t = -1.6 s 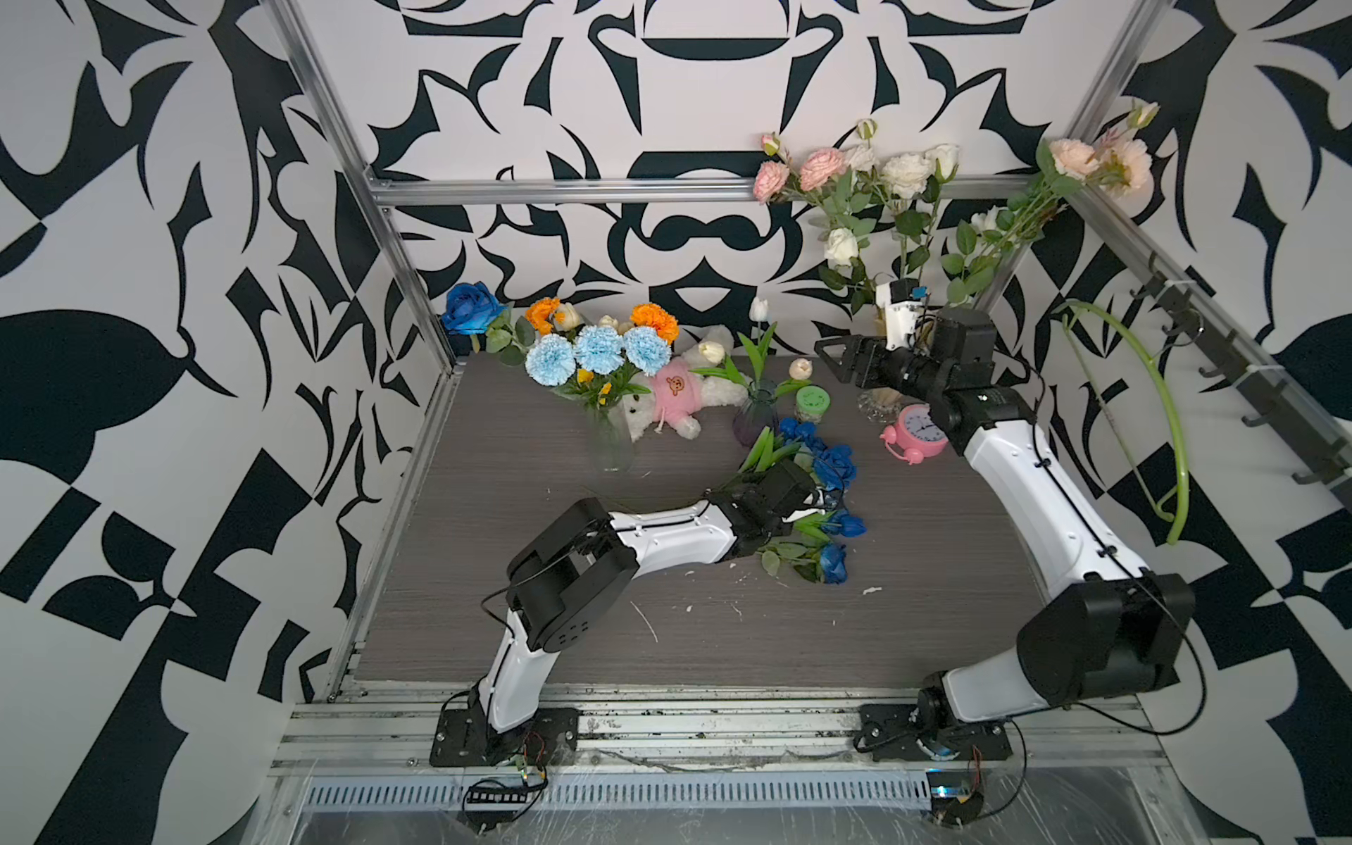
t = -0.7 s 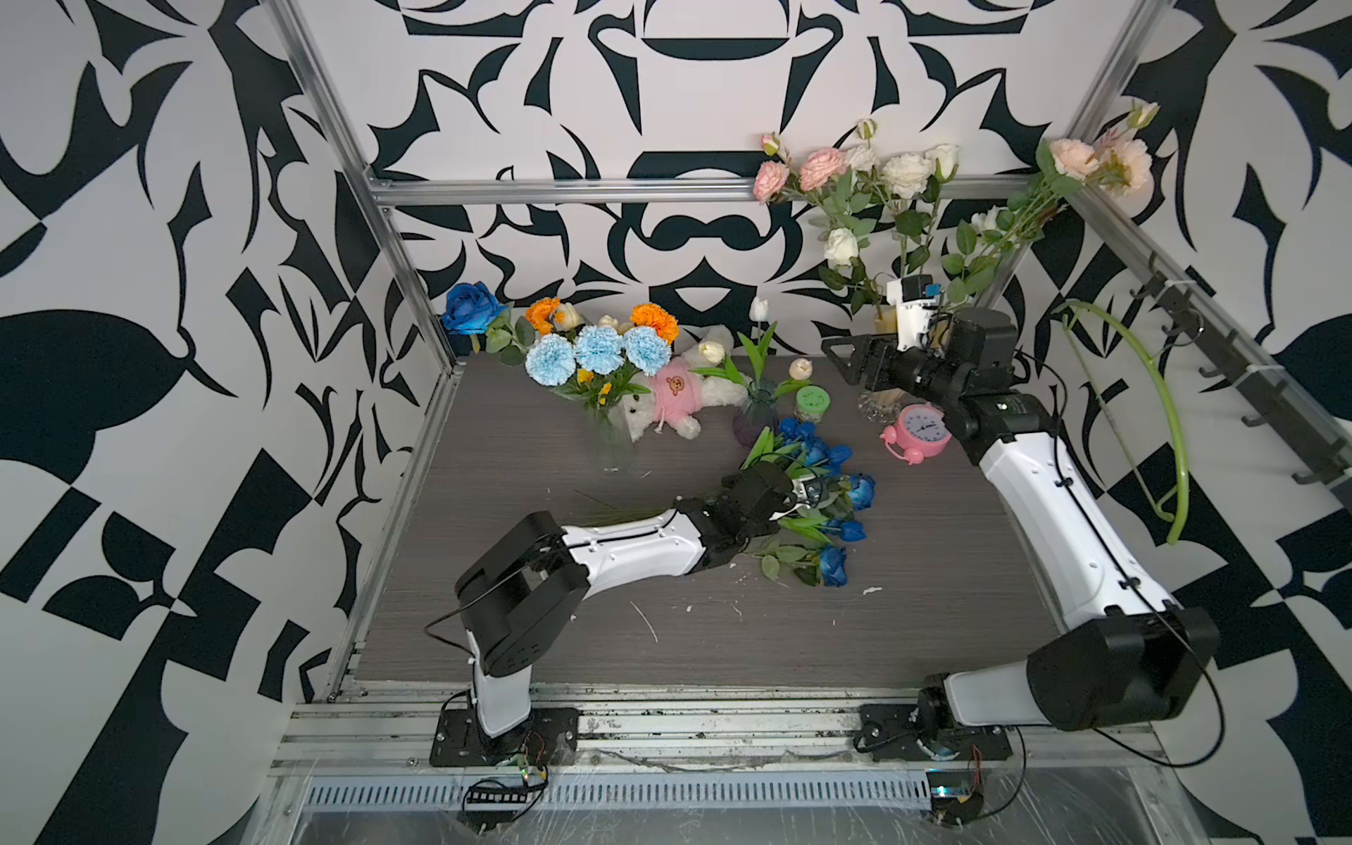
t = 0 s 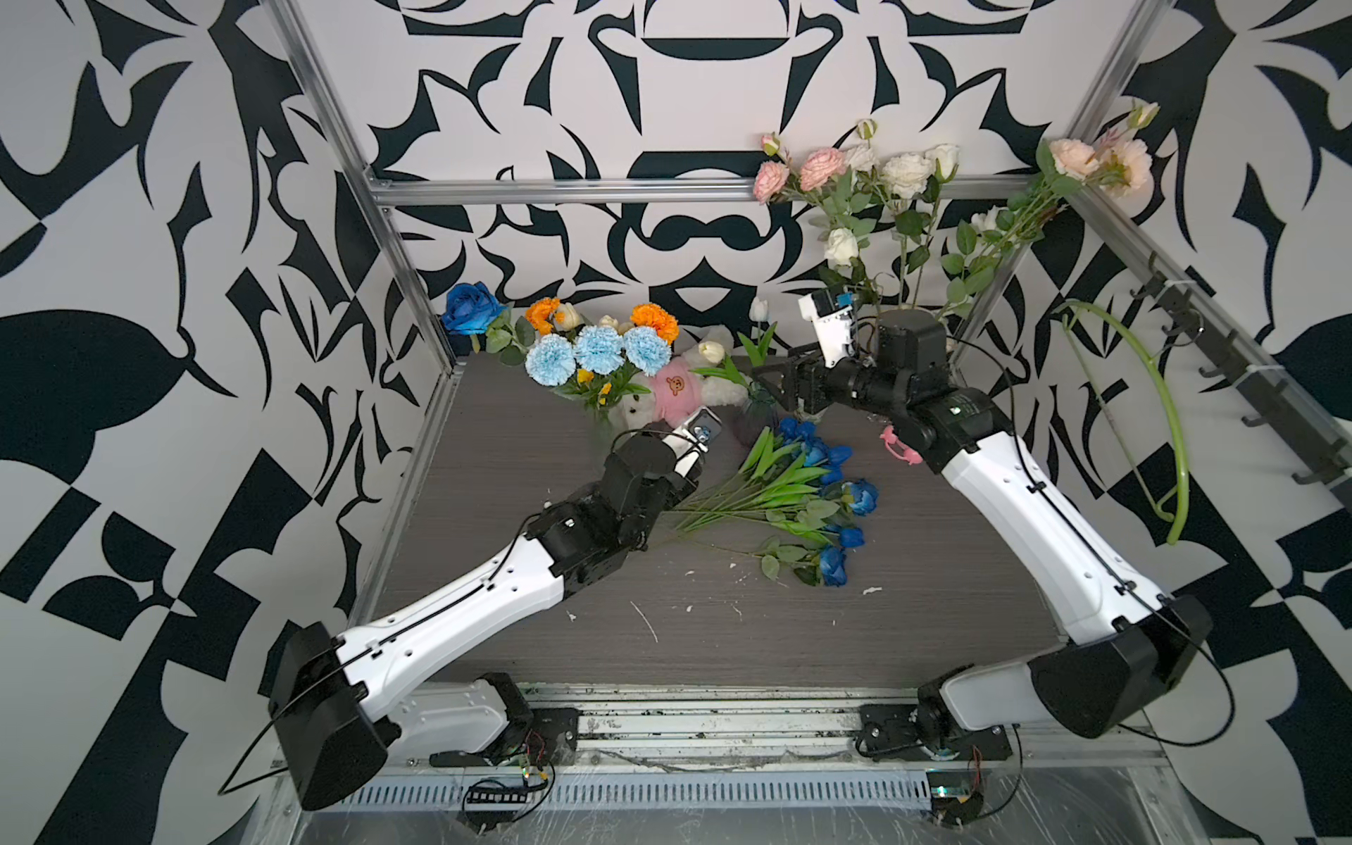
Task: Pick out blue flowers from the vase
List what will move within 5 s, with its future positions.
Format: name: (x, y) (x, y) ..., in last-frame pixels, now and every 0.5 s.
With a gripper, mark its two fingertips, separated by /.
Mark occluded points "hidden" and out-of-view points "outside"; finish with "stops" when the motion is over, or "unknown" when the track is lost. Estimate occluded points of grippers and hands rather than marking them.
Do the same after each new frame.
large dark blue rose: (503, 336) (503, 336) (503, 336) (503, 336) (503, 336) (502, 334) (502, 330) (503, 317) (459, 299) (384, 319) (435, 374)
robot's left gripper: (666, 422)/(690, 444) (576, 414)/(616, 430) (493, 408)/(541, 410) (473, 383)/(519, 380) (493, 354)/(538, 354) (465, 333)/(512, 327) (478, 317)/(515, 312) (496, 296)/(499, 296) (463, 254)/(467, 255) (372, 272)/(377, 273) (453, 347)/(457, 348)
robot's right gripper: (761, 377)/(791, 362) (691, 396)/(716, 382) (659, 390)/(679, 387) (646, 392)/(665, 392) (632, 385)/(649, 386) (630, 387)/(646, 388) (628, 387)/(644, 387) (630, 390)/(645, 390) (636, 383)/(654, 381) (644, 375)/(661, 373) (663, 379)/(683, 377)

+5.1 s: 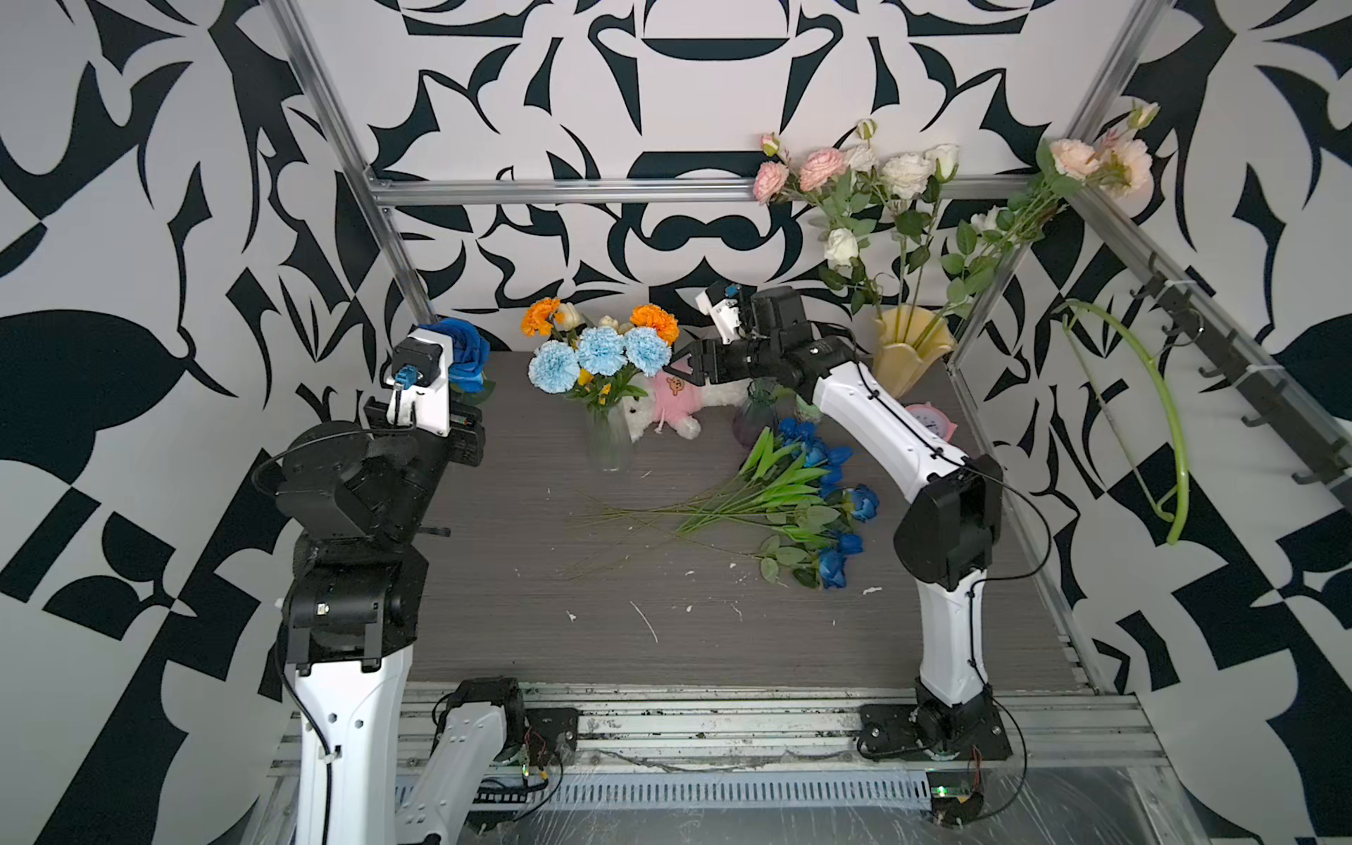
large dark blue rose: (452, 387) (586, 445) (698, 482) (744, 500) (747, 513) (746, 521) (746, 523) (746, 537) stops
light blue carnation: (564, 380) (564, 380) (564, 380) (564, 380) (564, 380) (564, 380) (564, 380) (564, 380) (564, 380) (564, 373) (549, 348)
robot's left gripper: (462, 360)/(465, 361) (591, 406)/(594, 408) (726, 464)/(727, 466) (763, 475)/(764, 477) (762, 453)/(774, 479) (744, 439)/(767, 472) (594, 394)/(644, 409) (515, 407)/(562, 403) (550, 392)/(589, 393) (561, 372)/(579, 373) (558, 343)/(559, 343)
robot's right gripper: (668, 374)/(688, 372) (708, 331)/(730, 326) (753, 333)/(776, 331) (769, 334)/(793, 333) (769, 336)/(792, 335) (767, 337)/(790, 336) (692, 373)/(713, 367) (666, 377)/(686, 371) (658, 382)/(678, 378) stops

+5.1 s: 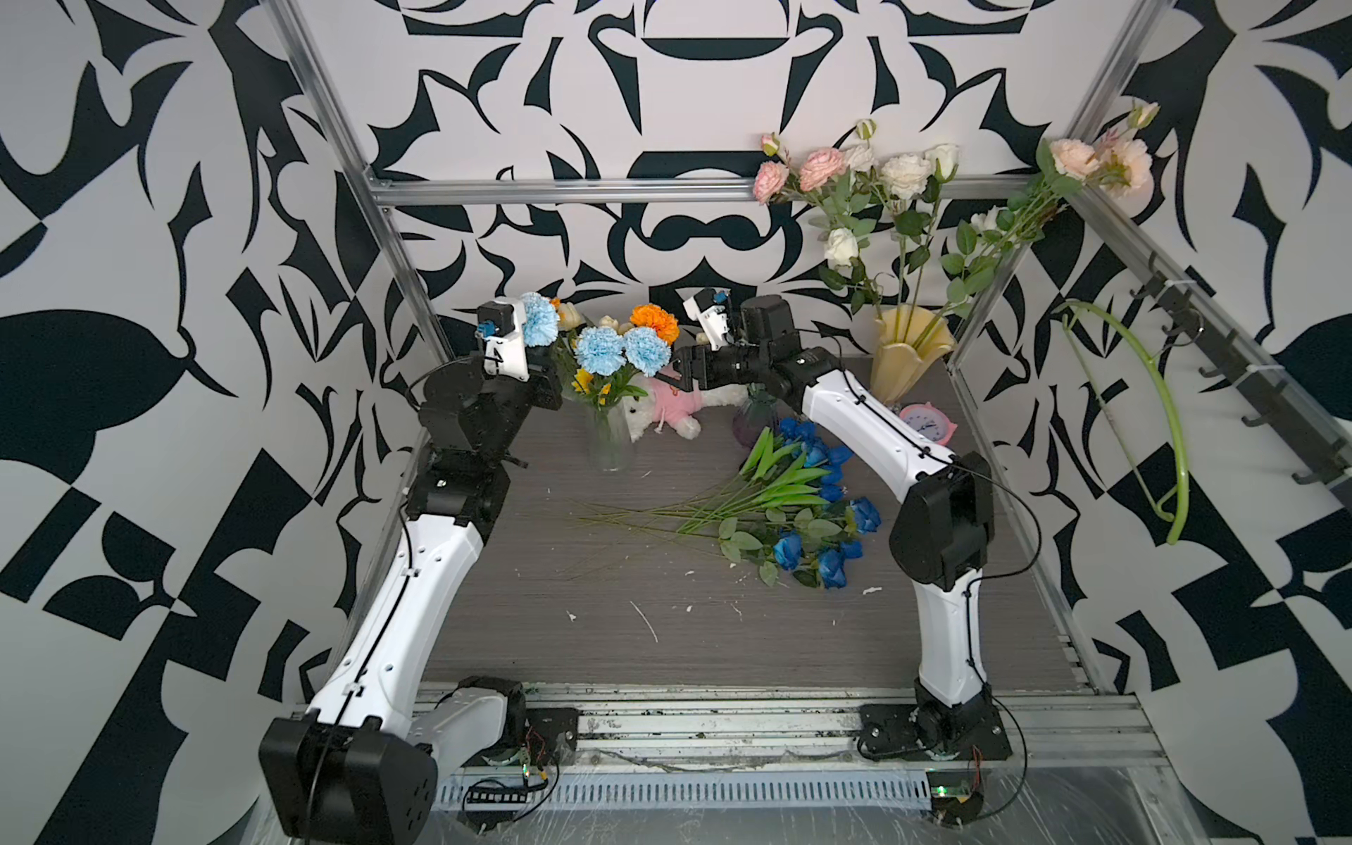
light blue carnation: (545, 342) (564, 386) (584, 430) (650, 466) (729, 488) stops
robot's left gripper: (550, 332)/(551, 332) (491, 319)/(492, 319) (535, 403)/(536, 403) (655, 455)/(656, 455) (739, 478)/(739, 479) (745, 452)/(753, 474) (728, 426)/(750, 457) (600, 410)/(637, 429) (563, 398)/(602, 410) (566, 353)/(607, 367) (584, 352)/(621, 367)
robot's right gripper: (656, 379)/(674, 375) (656, 361)/(675, 356) (682, 320)/(704, 314) (726, 312)/(749, 308) (770, 321)/(794, 317) (789, 324)/(813, 321) (780, 328)/(804, 326) (708, 349)/(730, 343) (658, 387)/(679, 383) (646, 384)/(665, 383) (632, 376)/(651, 375)

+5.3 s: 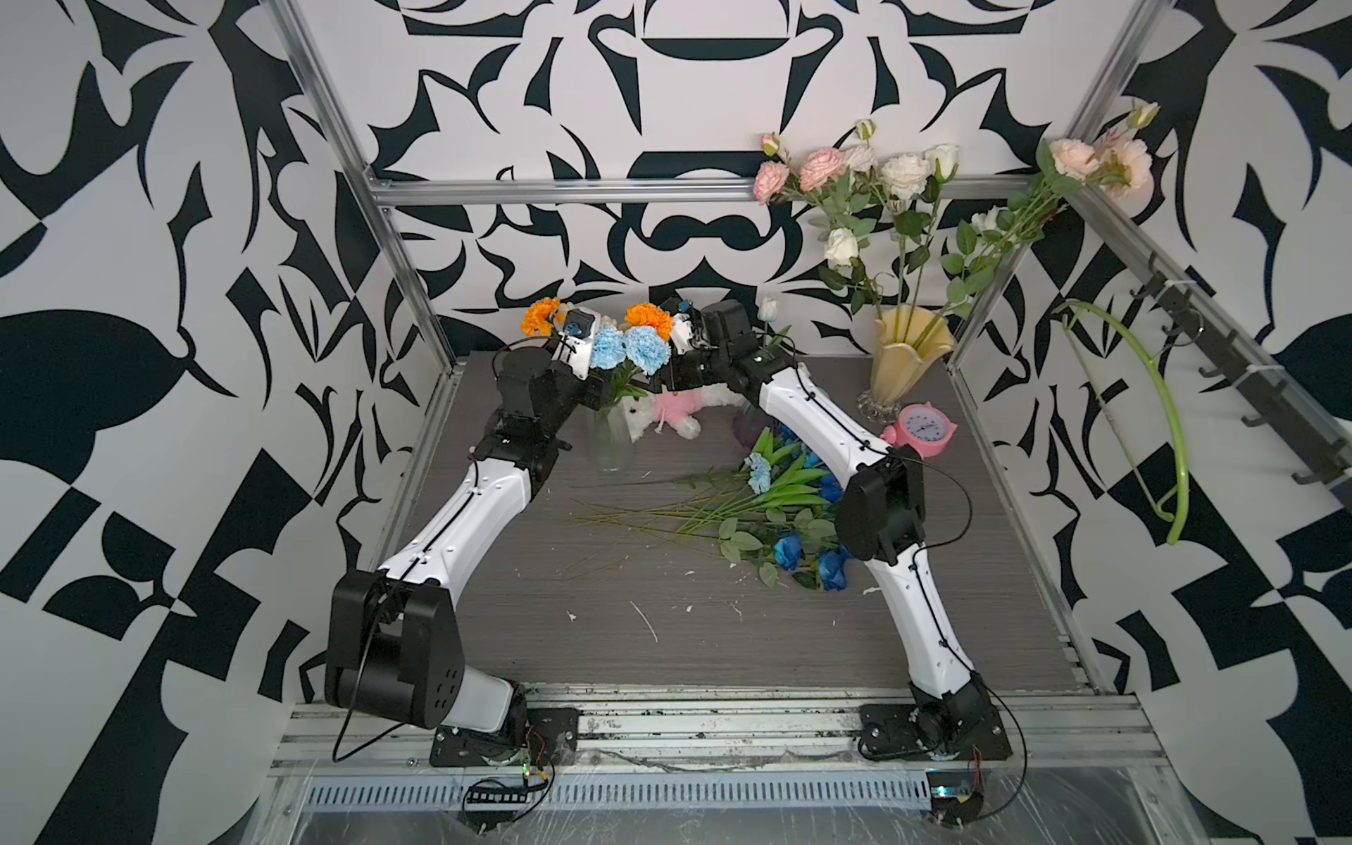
light blue carnation: (604, 359) (598, 346) (572, 323) (538, 353) (537, 393) (661, 467) (718, 501) (741, 513) stops
robot's left gripper: (587, 338)/(617, 351) (601, 335)/(602, 336) (580, 302)/(581, 303) (521, 305)/(522, 306) (568, 376)/(569, 377) (662, 445)/(663, 446) (720, 481)/(721, 482) (748, 489)/(752, 505) (736, 472)/(749, 506) (663, 453)/(691, 482) (595, 396)/(634, 409)
robot's right gripper: (627, 385)/(646, 383) (626, 385)/(645, 383) (626, 385)/(645, 383) (631, 380)/(651, 377) (640, 363)/(660, 358) (645, 366)/(665, 360) (646, 375)/(666, 370) stops

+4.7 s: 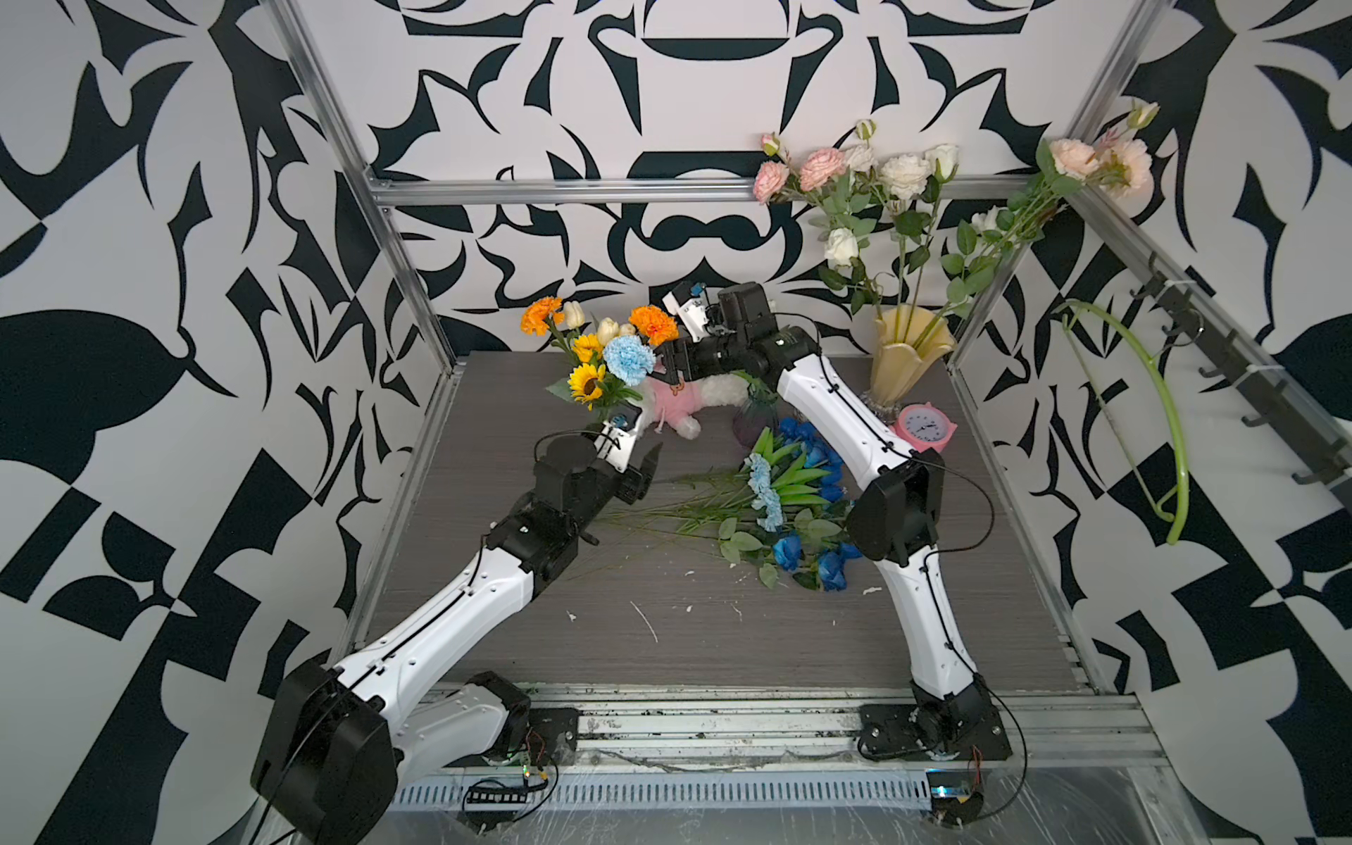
light blue carnation: (625, 372) (625, 372) (625, 372) (621, 364) (610, 346) (598, 319) (557, 311) (554, 348) (560, 410) (615, 439) (703, 454)
robot's left gripper: (626, 425)/(661, 445) (593, 382)/(629, 393) (616, 369)/(635, 376) (621, 358)/(626, 360) (614, 350)/(616, 351) (601, 316)/(602, 317) (562, 300)/(563, 301) (552, 341)/(554, 341) (563, 409)/(565, 410) (615, 432)/(616, 433) (712, 449)/(713, 451)
robot's right gripper: (642, 375)/(662, 370) (641, 379)/(660, 373) (641, 379)/(660, 374) (641, 381)/(660, 376) (640, 381)/(659, 376) (638, 382)/(657, 378) (647, 389)/(668, 383) (667, 400)/(689, 392) (663, 390)/(683, 380) (669, 358)/(690, 346) (745, 341)/(769, 333)

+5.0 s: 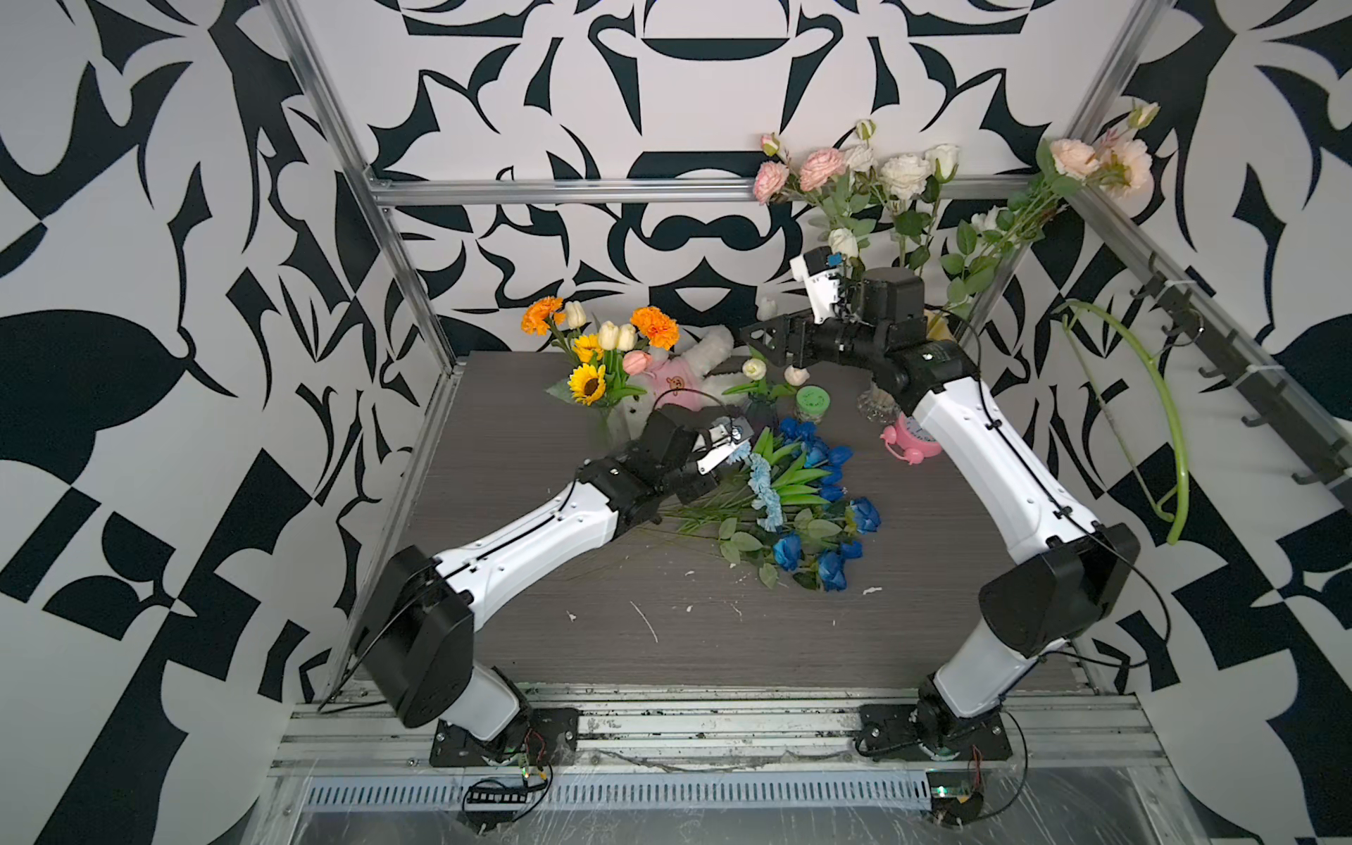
light blue carnation: (703, 454) (753, 475) (763, 487) stops
robot's left gripper: (712, 449)/(713, 451) (767, 471)/(768, 472) (773, 471)/(780, 490) (708, 424)/(731, 449) (643, 374)/(681, 393) (663, 339)/(700, 358) (627, 335)/(663, 358) (606, 342)/(644, 364) (592, 339)/(633, 360) (450, 378)/(518, 373) (456, 467)/(512, 451)
robot's right gripper: (746, 341)/(769, 333) (787, 344)/(811, 342) (789, 345)/(813, 343) (789, 344)/(812, 342) (788, 339)/(811, 337) (791, 343)/(814, 342) (790, 342)/(812, 341) (790, 341)/(811, 340) (790, 342)/(811, 341) (833, 352)/(869, 355) (864, 456)/(908, 465)

